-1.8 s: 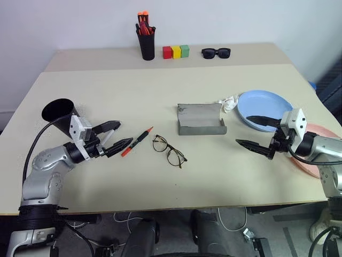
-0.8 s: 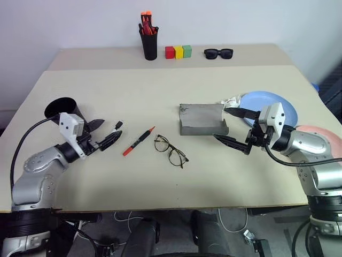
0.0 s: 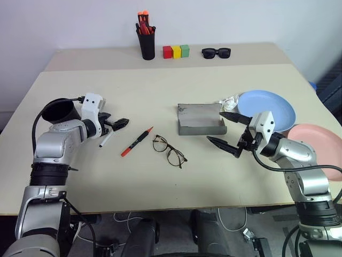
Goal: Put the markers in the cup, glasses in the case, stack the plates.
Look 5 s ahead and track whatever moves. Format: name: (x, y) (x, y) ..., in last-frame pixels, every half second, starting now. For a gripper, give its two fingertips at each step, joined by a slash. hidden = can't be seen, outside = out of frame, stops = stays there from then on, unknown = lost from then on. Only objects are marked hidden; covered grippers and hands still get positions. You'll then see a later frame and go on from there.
white marker with black cap: (110, 134) (110, 134) (110, 134) (114, 129) (113, 94) (69, 68) (43, 75) (51, 93) hidden hidden hidden
left gripper: (111, 115)/(129, 120) (112, 119)/(130, 125) (116, 123)/(126, 126) (120, 118)/(125, 118) (116, 79)/(120, 79) (64, 47)/(69, 46) (32, 56)/(38, 54) (41, 77)/(46, 75) (38, 83)/(61, 84) (94, 87)/(114, 97) (128, 110)/(143, 123)
right gripper: (219, 113)/(206, 137) (219, 113)/(206, 136) (219, 112)/(206, 136) (219, 113)/(206, 137) (216, 114)/(206, 139) (215, 111)/(205, 137) (213, 110)/(204, 136) (213, 111)/(204, 136) (213, 111)/(204, 137) (217, 115)/(211, 141) (222, 126)/(216, 151)

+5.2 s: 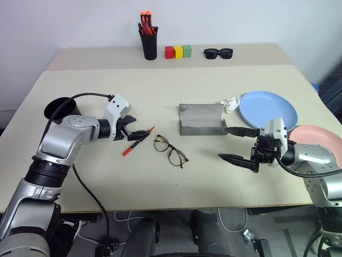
red and black marker: (137, 142) (137, 142) (137, 142) (139, 132) (99, 57) (42, 64) (43, 83) (47, 90) (56, 98) (73, 112) (73, 112)
left gripper: (136, 119)/(150, 133) (140, 126)/(153, 138) (143, 131)/(156, 141) (146, 123)/(151, 125) (95, 40)/(100, 40) (30, 48)/(36, 46) (30, 70)/(36, 68) (35, 77)/(40, 75) (33, 79)/(46, 78) (50, 83)/(76, 88) (108, 92)/(123, 108)
right gripper: (223, 130)/(217, 155) (226, 128)/(218, 152) (227, 125)/(219, 150) (228, 123)/(218, 148) (223, 119)/(215, 144) (222, 116)/(214, 142) (222, 118)/(214, 143) (223, 114)/(215, 140) (223, 112)/(215, 138) (224, 110)/(216, 135) (231, 105)/(219, 128)

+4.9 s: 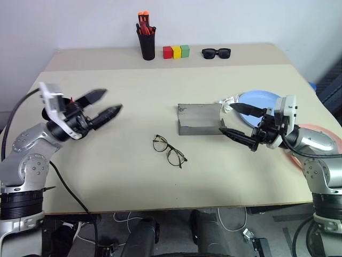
grey glasses case: (201, 120) (201, 120) (201, 120) (206, 120) (199, 119) (193, 118) (171, 115) (161, 118) stops
left gripper: (107, 90)/(122, 105) (117, 108)/(126, 125) (121, 111)/(129, 128) (159, 92)/(170, 109) (169, 107)/(178, 118) (180, 121)/(185, 127) (164, 124)/(167, 128) (158, 126)/(158, 134) (159, 106)/(159, 124) (147, 118)/(149, 140) (139, 126)/(142, 148)
right gripper: (229, 105)/(219, 128) (239, 104)/(223, 122) (226, 108)/(213, 129) (227, 103)/(215, 124) (232, 106)/(219, 128) (238, 110)/(223, 131) (237, 111)/(222, 132) (234, 111)/(219, 132) (214, 106)/(198, 127) (191, 110)/(176, 131) (182, 114)/(171, 135)

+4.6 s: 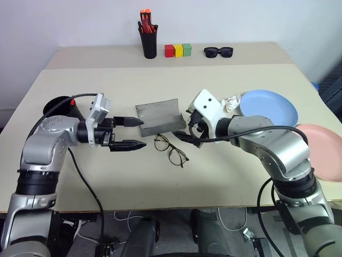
red and black marker: (73, 112) (72, 112) (71, 112) (71, 112) (69, 112) (67, 113) stops
tortoiseshell eyeglasses: (170, 151) (169, 152) (168, 152) (167, 153) (172, 143) (177, 133) (178, 104) (155, 100) (156, 116) (163, 127) (163, 130)
grey glasses case: (160, 118) (159, 118) (158, 118) (157, 118) (156, 118) (155, 118) (154, 118) (154, 118) (157, 122) (162, 128) (164, 132)
pink plate: (320, 152) (320, 152) (320, 152) (320, 152) (317, 150) (315, 148) stops
left gripper: (144, 123)/(146, 145) (138, 126)/(141, 149) (132, 130)/(136, 154) (128, 133)/(133, 157) (129, 132)/(134, 157) (130, 132)/(136, 157) (131, 131)/(137, 156) (132, 130)/(139, 154) (133, 130)/(140, 154) stops
right gripper: (186, 111)/(172, 132) (181, 115)/(171, 135) (175, 119)/(169, 138) (168, 125)/(166, 143) (173, 125)/(172, 138) (178, 125)/(178, 132) (180, 107)/(180, 110) (156, 103)/(156, 105) (156, 119)/(156, 122) (163, 129)/(162, 132) (163, 130)/(162, 133)

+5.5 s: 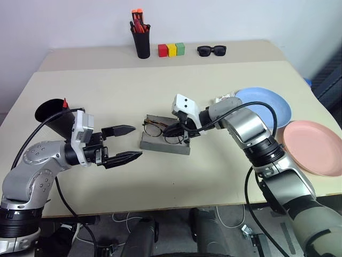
red and black marker: (66, 114) (67, 113) (71, 112) (71, 112) (71, 112) (71, 112) (71, 112) (73, 111) (73, 111) (72, 112) (67, 114)
tortoiseshell eyeglasses: (164, 132) (166, 140) (168, 140) (169, 140) (169, 144) (170, 148) hidden hidden hidden hidden hidden
grey glasses case: (166, 135) (167, 135) (169, 135) (169, 136) (170, 140) (171, 145) (171, 149) (171, 153) stops
pink plate: (315, 148) (316, 149) (319, 151) (319, 151) (319, 151) (319, 151) (319, 151) (319, 151) (319, 151) (317, 136) (311, 98)
left gripper: (136, 128)/(143, 153) (135, 126)/(142, 150) (138, 106)/(146, 124) (157, 84)/(159, 86) (162, 103)/(166, 104) (168, 121)/(172, 123) (166, 113)/(171, 120) (163, 90)/(171, 104) (162, 99)/(164, 117) (162, 108)/(161, 128) (159, 109)/(161, 128)
right gripper: (163, 131)/(162, 134) (166, 120)/(163, 137) (177, 96)/(169, 116) (194, 115)/(185, 139) (194, 113)/(184, 137) (194, 111)/(183, 134) (217, 105)/(201, 125) (254, 93)/(234, 109) (287, 122)/(267, 135) (295, 132)/(285, 140) (285, 102)/(282, 107)

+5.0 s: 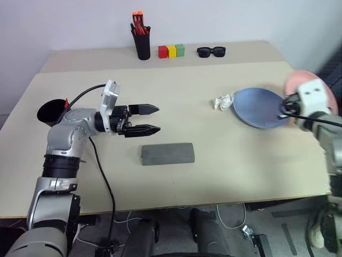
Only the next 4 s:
red and black marker: (67, 114) (69, 112) (69, 112) (69, 112) (65, 114) (65, 114) (64, 115) (71, 113) (75, 111)
pink plate: (311, 98) (270, 105) (266, 108) (266, 108) (263, 104) (261, 104) (260, 104) (264, 106) (267, 107)
crumpled white tissue: (224, 102) (227, 102) (227, 102) (227, 102) (224, 95) (246, 88) (247, 100) (249, 102) (251, 104)
left gripper: (159, 109)/(161, 128) (154, 109)/(158, 129) (153, 108)/(158, 127) (155, 109)/(160, 128) (156, 107)/(162, 127) (156, 105)/(163, 125) (155, 107)/(162, 127) (147, 119)/(156, 139) (138, 130)/(149, 151)
right gripper: (285, 102)/(282, 107) (251, 105)/(247, 111) (240, 97)/(223, 106) (225, 95)/(215, 105) (221, 92)/(216, 97) (248, 81)/(239, 87) (247, 86)/(231, 95) (230, 96)/(216, 115) (215, 118)/(209, 143)

